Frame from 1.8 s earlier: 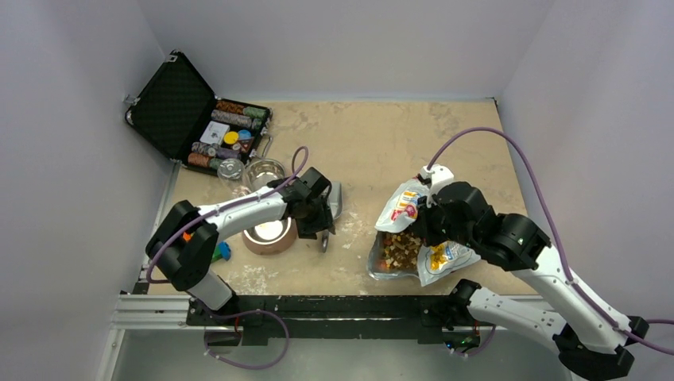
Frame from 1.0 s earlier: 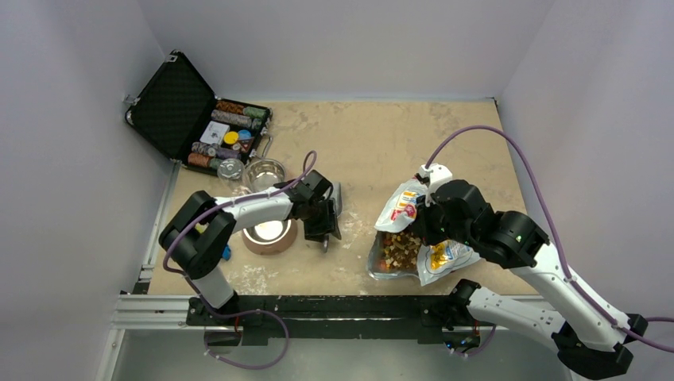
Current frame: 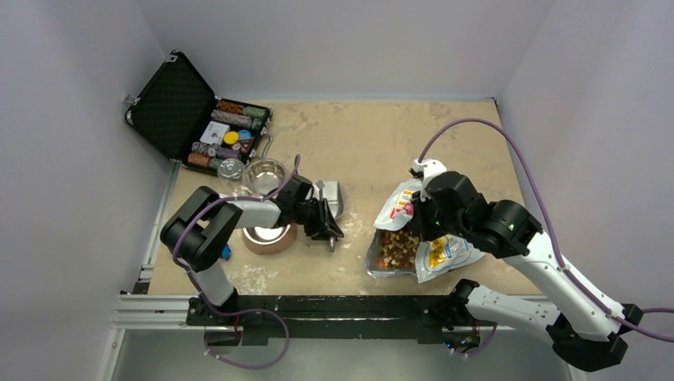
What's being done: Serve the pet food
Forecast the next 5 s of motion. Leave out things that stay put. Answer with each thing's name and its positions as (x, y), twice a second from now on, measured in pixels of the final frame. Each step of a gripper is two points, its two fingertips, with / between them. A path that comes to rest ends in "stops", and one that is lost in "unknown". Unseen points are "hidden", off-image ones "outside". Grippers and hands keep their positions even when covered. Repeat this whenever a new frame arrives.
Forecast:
metal scoop: (331, 205) (335, 210) (331, 225) (345, 241) (358, 252) (371, 248) (380, 240) (384, 237) (385, 236) (383, 234) (373, 241)
robot's left gripper: (337, 238)/(342, 235) (329, 240)/(333, 238) (316, 248)/(320, 247) (318, 281)/(323, 279) (343, 278)/(349, 276) (345, 278)/(350, 276) (374, 253)/(378, 251) (366, 257)/(369, 256) (365, 256)/(368, 255) (364, 255)/(367, 254) (352, 262)/(354, 260)
robot's right gripper: (411, 225)/(411, 225) (411, 224)/(411, 224) (401, 215)/(401, 215) (392, 210)/(392, 210) (394, 222)/(394, 222) (393, 222)/(393, 222) (396, 216)/(396, 216) (407, 210)/(407, 210) (409, 210)/(409, 210) stops

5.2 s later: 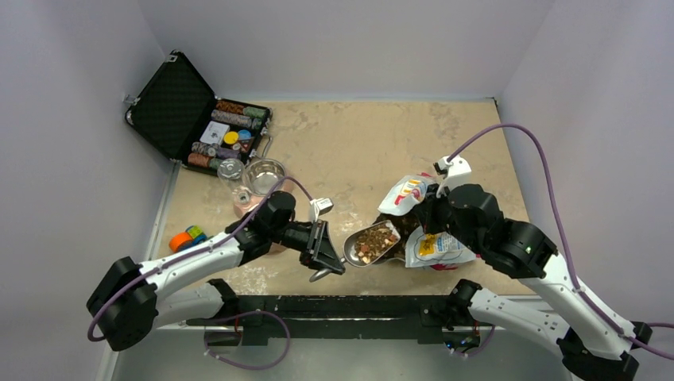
metal scoop: (368, 245) (349, 240) (329, 232) (299, 217) (272, 216) (260, 226) (263, 229) (265, 230) (265, 230) stops
open pet food bag: (420, 226) (419, 226) (419, 226) (420, 228) (422, 230) (422, 232) (424, 234) (425, 237) stops
robot's left gripper: (342, 271)/(344, 269) (328, 269)/(329, 267) (314, 263)/(316, 261) (297, 247)/(298, 244) (277, 247)/(278, 244) (270, 253)/(271, 249) (274, 255)/(276, 251) (276, 257)/(277, 252) (278, 251)/(279, 246) (275, 242)/(276, 237) (273, 240)/(274, 235)
robot's right gripper: (415, 207)/(415, 207) (421, 205)/(421, 205) (426, 203)/(426, 203) (427, 204)/(427, 204) (429, 206)/(429, 206) (430, 209)/(430, 209) (432, 211)/(432, 211) (435, 212)/(435, 212) stops

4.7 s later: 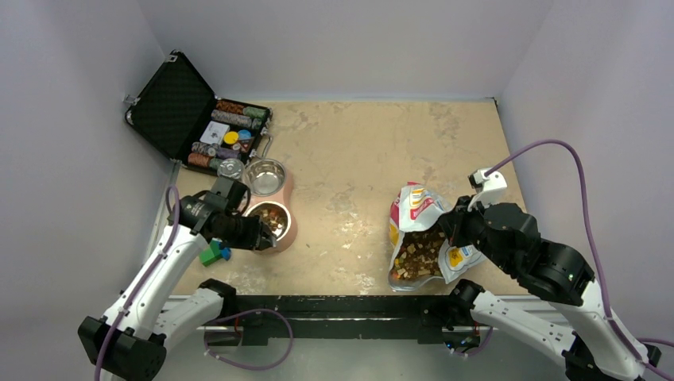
metal scoop: (265, 226) (265, 223) (266, 221) (260, 227) (270, 218) (298, 201) (328, 230) (341, 243) (358, 235) (374, 228) (374, 232)
open pet food bag: (427, 240) (427, 240) (427, 240) (426, 240) (424, 238) (419, 234) (412, 232) (410, 232) (408, 232) (410, 232) (413, 232)
robot's left gripper: (274, 245)/(275, 240) (272, 238)/(274, 233) (272, 229)/(275, 224) (268, 232)/(271, 228) (272, 252)/(275, 248) (287, 232)/(289, 230) (308, 269)/(311, 268) (315, 268)/(319, 266) (343, 251)/(348, 248) (364, 248)/(367, 245) (350, 258)/(353, 256)
robot's right gripper: (438, 215)/(438, 215) (438, 215)/(438, 215) (438, 215)/(438, 215) (435, 214)/(435, 214) (428, 210)/(428, 210) (421, 206)/(421, 206) (396, 203)/(396, 203) (391, 207)/(391, 207) (386, 208)/(386, 208) (395, 205)/(395, 205) (405, 203)/(405, 203)

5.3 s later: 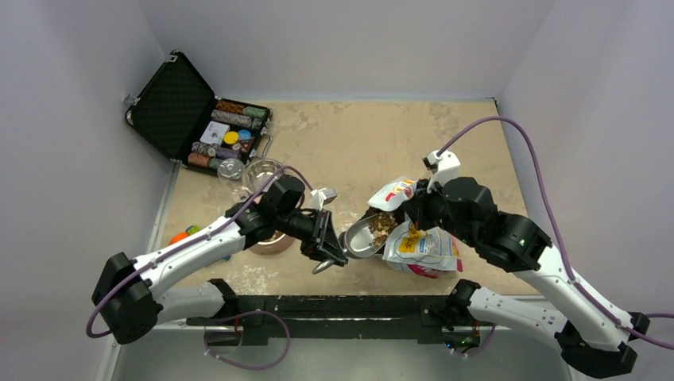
metal scoop: (366, 237) (368, 241) (376, 236) (377, 240) (382, 235) (368, 244) (349, 247) (343, 192) (314, 187) (284, 184) (271, 185)
robot's left gripper: (345, 263)/(347, 261) (341, 266)/(344, 265) (361, 254)/(365, 252) (360, 260)/(363, 258) (365, 254)/(367, 251) (343, 270)/(344, 269) (321, 280)/(322, 279) (327, 229)/(328, 227) (309, 203)/(309, 199) (295, 208)/(294, 204) (287, 203)/(286, 199)
robot's right gripper: (404, 204)/(404, 204) (408, 208)/(408, 208) (395, 211)/(395, 211) (404, 212)/(404, 212) (409, 211)/(409, 211) (418, 210)/(418, 210) (419, 210)/(419, 210) (419, 211)/(419, 211) (422, 212)/(422, 212) (423, 213)/(423, 213) (421, 218)/(421, 218)

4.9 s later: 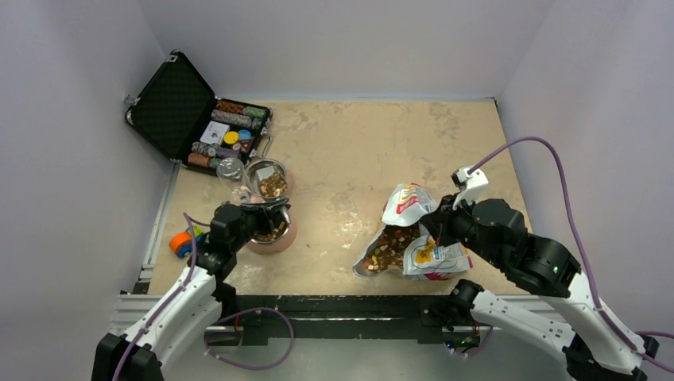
robot's left gripper: (288, 204)/(287, 200) (286, 201)/(285, 197) (288, 197)/(287, 192) (288, 197)/(287, 193) (284, 190)/(283, 186) (284, 190)/(283, 186) (285, 188)/(284, 184) (286, 190)/(286, 186) (286, 188)/(285, 184) (286, 190)/(286, 186) (286, 183)/(285, 179)

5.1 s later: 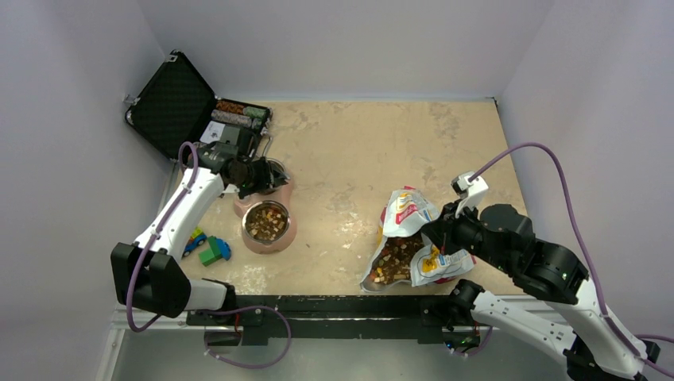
metal scoop: (268, 177) (268, 180) (269, 181) (270, 182) (270, 183) (274, 199) (293, 208) (308, 216) (325, 230) (347, 235) (362, 231)
open pet food bag: (415, 244) (415, 244) (415, 244) (415, 244) (415, 244) (415, 244) (414, 244) (409, 239) (403, 233) stops
robot's left gripper: (286, 182)/(285, 178) (284, 186)/(283, 181) (285, 186)/(284, 181) (284, 187)/(283, 183) (282, 179)/(280, 175) (283, 217)/(282, 212) (297, 230)/(297, 226) (292, 246)/(293, 244) (305, 266)/(307, 264) (329, 260)/(332, 258) (366, 250)/(370, 247)
robot's right gripper: (421, 225)/(421, 225) (421, 225)/(421, 225) (421, 225)/(421, 225) (421, 225)/(421, 225) (421, 225)/(421, 225) (421, 225)/(421, 225) (416, 223)/(416, 223) (404, 211)/(404, 211) (392, 201)/(392, 201) (386, 206)/(386, 206) (385, 206)/(385, 206)

